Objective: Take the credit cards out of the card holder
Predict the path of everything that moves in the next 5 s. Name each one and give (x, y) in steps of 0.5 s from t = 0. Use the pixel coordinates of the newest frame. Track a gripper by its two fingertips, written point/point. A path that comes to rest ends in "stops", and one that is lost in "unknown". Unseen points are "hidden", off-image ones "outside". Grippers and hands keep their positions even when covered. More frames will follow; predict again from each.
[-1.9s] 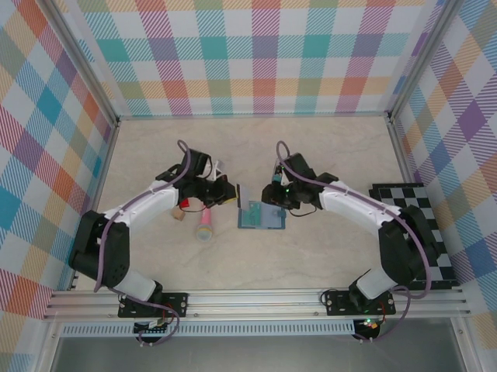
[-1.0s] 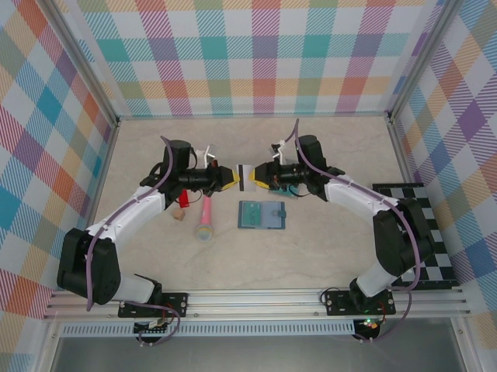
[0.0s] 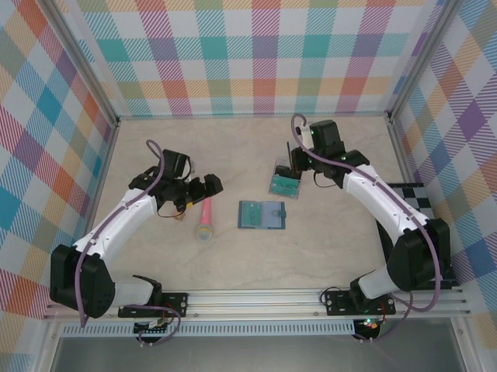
white card with black stripe: (290, 156) (288, 157) (287, 159) (287, 161) (289, 164) (290, 166) (290, 166) hidden (290, 166) stops
robot's left gripper: (179, 198)/(204, 185) (176, 197)/(202, 185) (178, 198)/(204, 186) (178, 199)/(204, 187) (180, 200)/(205, 188) (180, 200)/(205, 188) (183, 202)/(208, 191) (197, 205)/(222, 195) (218, 209)/(233, 203) (229, 208)/(234, 206) (229, 210)/(232, 209)
robot's right gripper: (298, 151)/(298, 151) (292, 144)/(292, 144) (290, 147)/(290, 147) (295, 156)/(295, 156) (298, 158)/(299, 156) (299, 153)/(301, 149) (297, 145)/(303, 142) (276, 186)/(285, 187) (260, 204)/(267, 206) (260, 206)/(263, 207) (258, 207)/(262, 209)

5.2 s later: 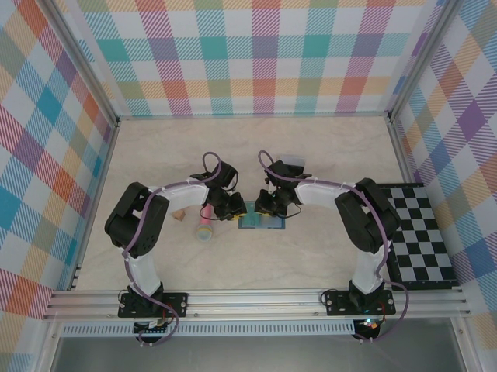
blue card holder: (262, 215) (260, 215) (257, 217) (254, 219) (254, 219) (253, 218) (251, 217) (247, 219) stops
teal credit card: (251, 214) (250, 214) (249, 216) (248, 219) (248, 219) (248, 218) (259, 203) (283, 172) (290, 158) (283, 158) (283, 170)
robot's left gripper: (229, 210)/(232, 209) (228, 210)/(231, 209) (221, 213)/(226, 212) (227, 208)/(232, 206) (226, 215)/(227, 214) (225, 215)/(226, 215) (222, 215)/(226, 214) (197, 197)/(220, 190) (169, 202)/(197, 191) (165, 206)/(193, 195) (165, 206)/(192, 195)
robot's right gripper: (258, 208)/(261, 209) (259, 209)/(260, 209) (258, 209)/(258, 209) (258, 213)/(258, 213) (254, 213)/(257, 213) (252, 212)/(254, 212) (263, 200)/(263, 200) (289, 166)/(289, 166) (296, 153)/(296, 153) (288, 152)/(288, 152) (284, 166)/(284, 166)

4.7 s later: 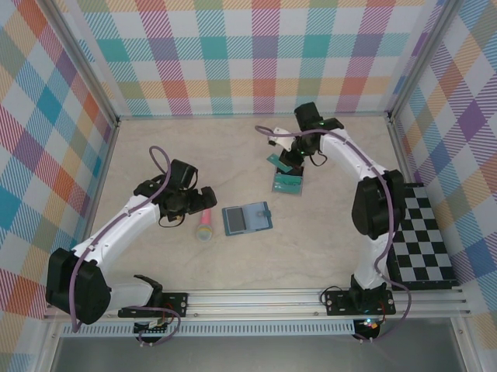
teal credit card: (280, 164) (286, 175) (288, 179) (288, 180) (288, 180) (288, 180) hidden hidden hidden hidden hidden
robot's left gripper: (165, 206)/(193, 195) (165, 207)/(193, 196) (166, 208)/(194, 197) (168, 208)/(195, 197) (169, 209)/(196, 198) (180, 208)/(205, 196) (207, 211)/(227, 200) (212, 215)/(228, 206) (214, 216)/(227, 209) (209, 218)/(222, 212) (212, 217)/(221, 213)
robot's right gripper: (283, 157)/(284, 157) (286, 167)/(286, 167) (291, 170)/(291, 170) (293, 173)/(294, 170) (289, 168)/(290, 167) (271, 165)/(276, 162) (261, 198)/(270, 198) (260, 207)/(270, 208) stops

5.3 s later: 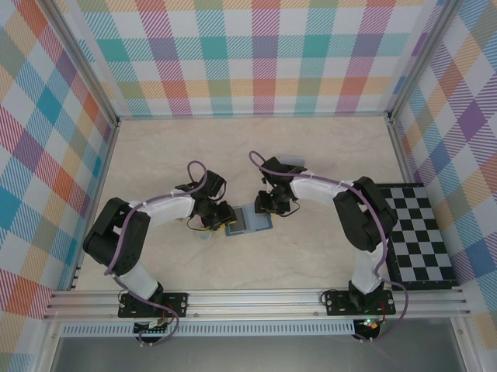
robot's right gripper: (260, 208)/(269, 208) (260, 208)/(269, 209) (260, 208)/(269, 208) (260, 208)/(269, 209) (260, 208)/(269, 209) (261, 208)/(270, 208) (260, 204)/(269, 203) (251, 212)/(261, 209) (252, 216)/(262, 214) stops

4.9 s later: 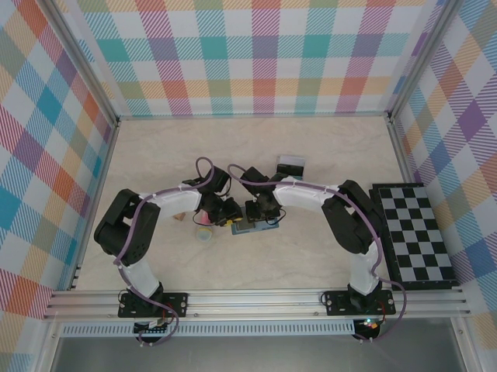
blue card holder: (254, 217) (254, 217) (254, 217) (255, 216) (245, 218) stops
black credit card: (245, 219) (245, 219) (245, 217) (243, 216) (234, 218) (237, 218) (248, 217) stops
robot's left gripper: (222, 216)/(228, 213) (224, 216)/(229, 214) (226, 214)/(231, 212) (232, 208)/(232, 208) (220, 208)/(221, 208) (233, 209)/(246, 203) (220, 209)/(233, 200) (222, 209)/(229, 204) (224, 213)/(229, 209) (228, 212)/(232, 209) (229, 210)/(229, 210)
robot's right gripper: (254, 215)/(262, 214) (252, 215)/(260, 215) (252, 215)/(260, 215) (253, 214)/(263, 214) (263, 200)/(275, 201) (271, 196)/(285, 198) (267, 202)/(278, 202) (252, 208)/(258, 208) stops

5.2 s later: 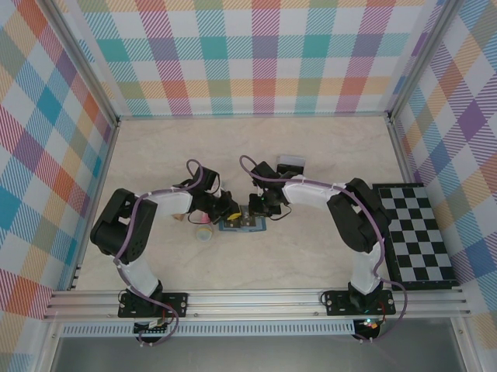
black credit card: (247, 216) (231, 213) (236, 202) (239, 198) (241, 195) (276, 167) (285, 162) (287, 165) (290, 171) stops
robot's left gripper: (228, 209)/(228, 209) (215, 206)/(215, 206) (218, 194)/(218, 194) (222, 186)/(222, 186) (210, 194)/(215, 189) (171, 204)/(194, 192) (165, 204)/(192, 193) (167, 207)/(194, 195) (167, 207)/(195, 196) stops
robot's right gripper: (254, 210)/(257, 210) (253, 206)/(262, 207) (241, 194)/(252, 198) (238, 187)/(244, 191) (244, 189)/(244, 189) (283, 162)/(283, 162) (290, 145)/(291, 145) (289, 160)/(289, 160) (294, 165)/(294, 165) (293, 164)/(294, 160) (287, 159)/(290, 152)

